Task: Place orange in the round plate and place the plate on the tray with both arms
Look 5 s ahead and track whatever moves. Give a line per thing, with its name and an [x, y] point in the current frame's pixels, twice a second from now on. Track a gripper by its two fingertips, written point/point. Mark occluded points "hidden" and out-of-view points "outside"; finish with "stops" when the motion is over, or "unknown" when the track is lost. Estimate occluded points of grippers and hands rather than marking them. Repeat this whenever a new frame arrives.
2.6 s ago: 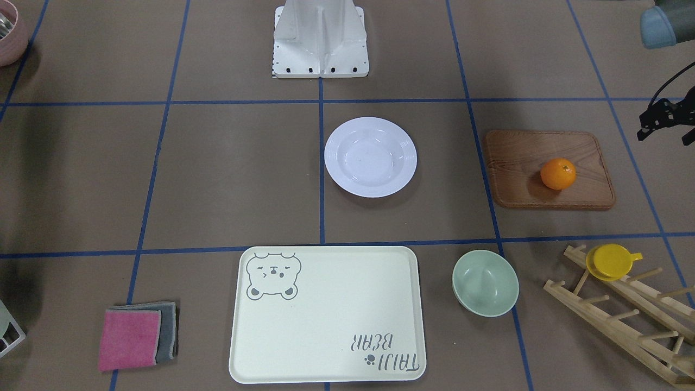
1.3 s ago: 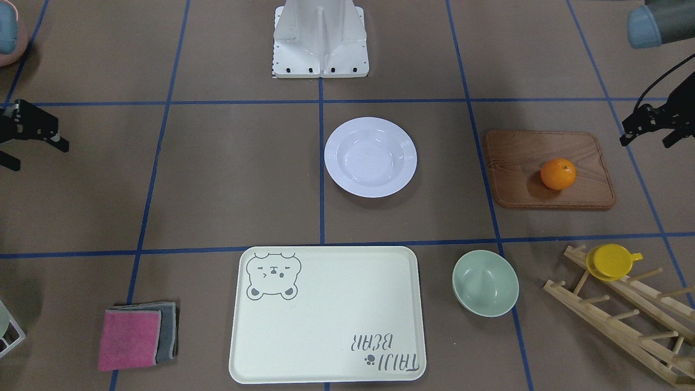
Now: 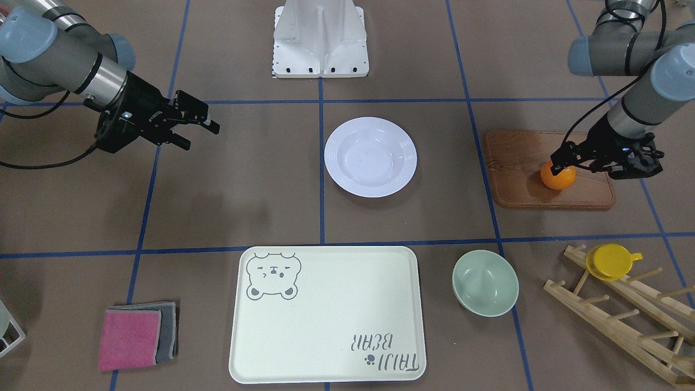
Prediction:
orange: [558, 174] [558, 174] [557, 174] [554, 174] [543, 174] [501, 172] [457, 165] [412, 152] [392, 151] [383, 154] [374, 157]
robot's left gripper: [592, 170]/[556, 172] [586, 175]/[551, 177] [579, 176]/[545, 178] [572, 175]/[539, 177] [563, 174]/[536, 177] [532, 173]/[506, 176] [462, 161]/[434, 166] [420, 148]/[392, 153] [404, 147]/[376, 152] [410, 145]/[376, 151] [442, 144]/[406, 148]
robot's right gripper: [218, 132]/[191, 147] [225, 131]/[198, 147] [230, 129]/[203, 145] [233, 128]/[206, 145] [254, 125]/[227, 143] [280, 123]/[254, 141] [314, 126]/[289, 144] [324, 136]/[301, 153] [329, 141]/[306, 157] [336, 142]/[313, 156] [344, 143]/[321, 156]

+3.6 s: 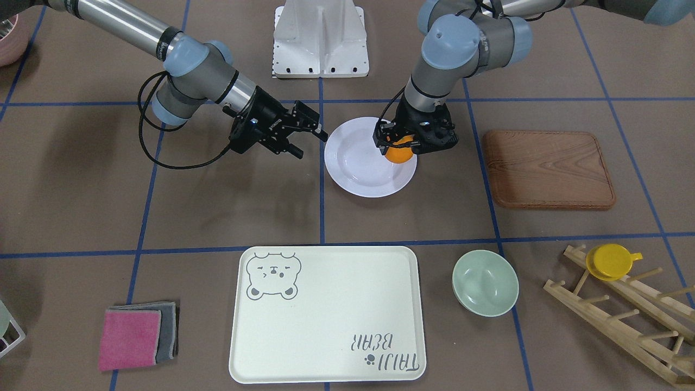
orange: [399, 149] [390, 152] [381, 155] [374, 157] [387, 156] [400, 155] [409, 161] [400, 202] [380, 243] [360, 283] [346, 308]
white round plate: [370, 156] [370, 156] [370, 156] [371, 156] [380, 154] [389, 152] [394, 156] [382, 194] [365, 232] [347, 270] [335, 293]
robot's left gripper: [413, 147]/[385, 152] [406, 147]/[374, 153] [415, 144]/[381, 150] [453, 145]/[417, 149] [490, 149]/[453, 151] [513, 154]/[475, 155] [534, 156]/[496, 156] [572, 164]/[531, 162] [590, 171]/[548, 167] stops
robot's right gripper: [326, 139]/[303, 156] [331, 141]/[308, 156] [338, 142]/[315, 156] [347, 143]/[325, 156] [352, 144]/[337, 152] [356, 140]/[355, 141] [364, 136]/[363, 136] [348, 170]/[347, 171] [340, 223]/[339, 223] [323, 250]/[323, 250] [314, 254]/[313, 254]

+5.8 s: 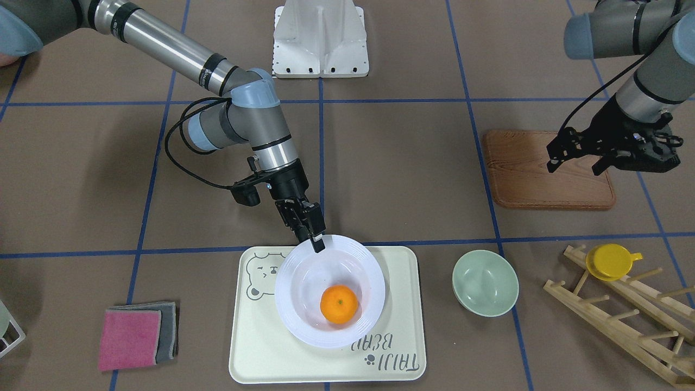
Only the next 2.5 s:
robot's left gripper: [593, 172]/[551, 169] [601, 175]/[558, 170] [641, 175]/[596, 167] [691, 163]/[644, 153] outside/[660, 141] outside/[662, 138]
robot's right gripper: [320, 250]/[306, 245] [296, 220]/[258, 218] [214, 226]/[168, 230] [96, 238]/[43, 245] outside outside

